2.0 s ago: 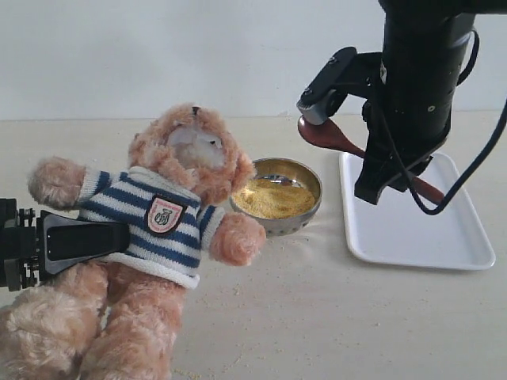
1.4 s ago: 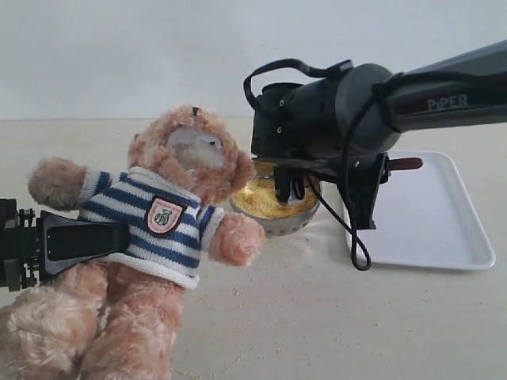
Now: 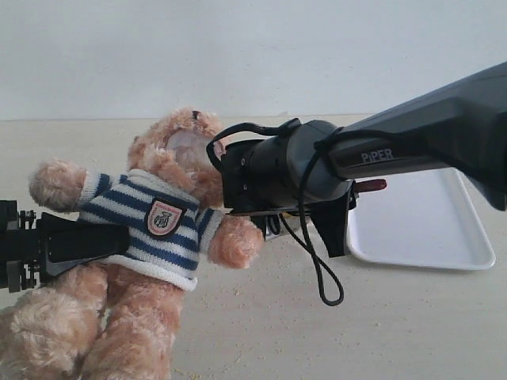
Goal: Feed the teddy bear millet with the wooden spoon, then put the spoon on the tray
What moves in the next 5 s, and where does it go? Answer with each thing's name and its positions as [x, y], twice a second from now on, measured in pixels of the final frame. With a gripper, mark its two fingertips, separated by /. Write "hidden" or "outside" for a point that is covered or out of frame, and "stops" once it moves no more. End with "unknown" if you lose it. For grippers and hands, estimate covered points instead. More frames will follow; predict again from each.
teddy bear in striped sweater: [131, 249] [131, 250] [131, 250] [131, 250] [131, 251] [130, 251] [123, 241] [119, 235] [121, 241] [122, 249] [120, 242]
dark wooden spoon: [309, 192] [305, 191] [308, 191] [317, 191] [315, 174] [323, 151] [309, 140] [267, 150] [245, 156] [224, 160] [228, 152]
robot's left gripper: [130, 238]/[138, 236] [130, 238]/[138, 236] [130, 238]/[138, 236] [130, 239]/[138, 237] [131, 238]/[139, 236] [133, 238]/[140, 236] [121, 234]/[131, 230] [113, 226]/[122, 221] [120, 237]/[127, 231] [122, 246]/[128, 240] [121, 234]/[126, 228]
robot's right gripper: [352, 199]/[349, 187] [343, 200]/[342, 187] [351, 201]/[352, 189] [351, 212]/[353, 200] [343, 191]/[345, 179] [355, 179]/[361, 168] [344, 170]/[351, 159] [303, 185]/[308, 171] [282, 174]/[287, 160] [259, 180]/[262, 166] [267, 163]/[269, 148]

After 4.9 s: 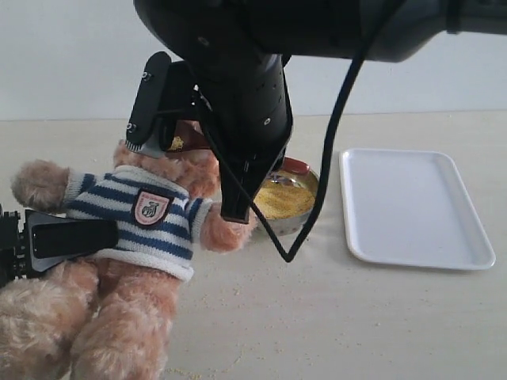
dark wooden spoon: [228, 152] hidden hidden hidden hidden [249, 123] [252, 150] [350, 83] [392, 96] [400, 123] [402, 140]
robot's left gripper: [121, 237]/[127, 231] [119, 230]/[125, 223] [118, 229]/[124, 221] [118, 229]/[124, 221] [119, 229]/[124, 222] [119, 229]/[124, 221] [119, 230]/[124, 222] [119, 232]/[125, 225] [120, 238]/[126, 232] stops
robot's right gripper: [264, 169]/[267, 154] [258, 162]/[257, 147] [252, 131]/[248, 116] [248, 125]/[244, 110] [252, 120]/[248, 104] [303, 127]/[306, 110] [288, 176]/[293, 160] [367, 129]/[379, 121] [393, 164]/[405, 158] [411, 178]/[423, 172] [419, 173]/[432, 167]

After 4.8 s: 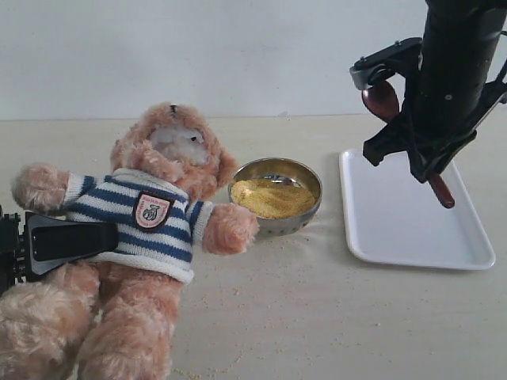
teddy bear in striped sweater: [120, 245] [120, 245] [120, 245] [120, 244] [120, 243] [120, 243] [119, 242] [114, 235] [97, 222] [98, 234] [107, 272]
dark wooden spoon: [405, 139] [398, 140] [392, 141] [397, 167] [395, 188] [389, 198] [385, 201] stops
robot's left gripper: [121, 239]/[126, 233] [121, 239]/[126, 233] [121, 239]/[126, 233] [120, 237]/[126, 232] [120, 235]/[126, 230] [120, 235]/[126, 230] [120, 233]/[126, 228] [116, 229]/[122, 224] [88, 217]/[95, 211] [89, 220]/[96, 216] [92, 269]/[102, 265]
robot's right gripper: [417, 177]/[429, 171] [418, 173]/[430, 167] [403, 177]/[414, 171] [421, 205]/[432, 201] [404, 221]/[414, 217] [398, 221]/[416, 213] [394, 179]/[413, 171] [409, 170]/[410, 170] [475, 104]/[476, 103] outside outside

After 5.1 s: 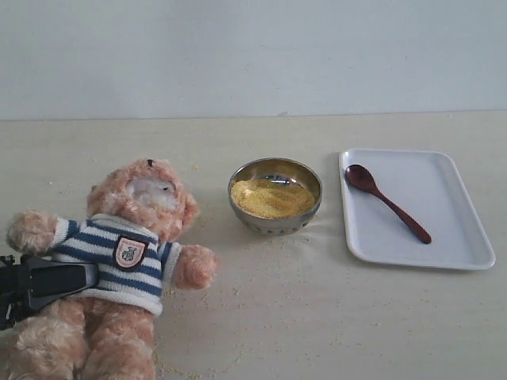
teddy bear in striped sweater: [109, 282] [117, 294] [116, 292] [140, 285] stops
robot's left gripper: [96, 278]/[105, 273] [101, 294]/[111, 288] [97, 292]/[108, 287] [94, 273]/[107, 261] [65, 214]/[77, 204] [18, 148]/[19, 147] [4, 130]/[5, 130] [3, 129]/[4, 128] outside outside outside
robot's right gripper: outside outside outside outside outside outside outside outside outside [489, 339]/[490, 338] [490, 346]/[491, 345]

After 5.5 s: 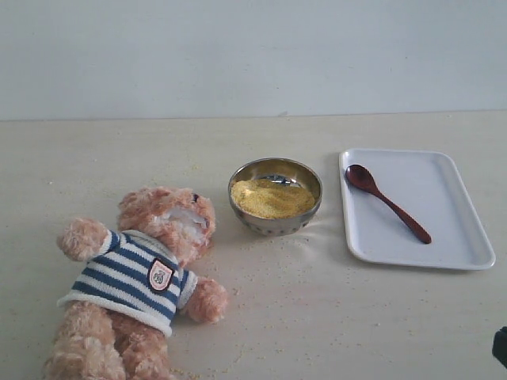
robot's right gripper: [497, 343]/[498, 342] outside outside outside outside stops

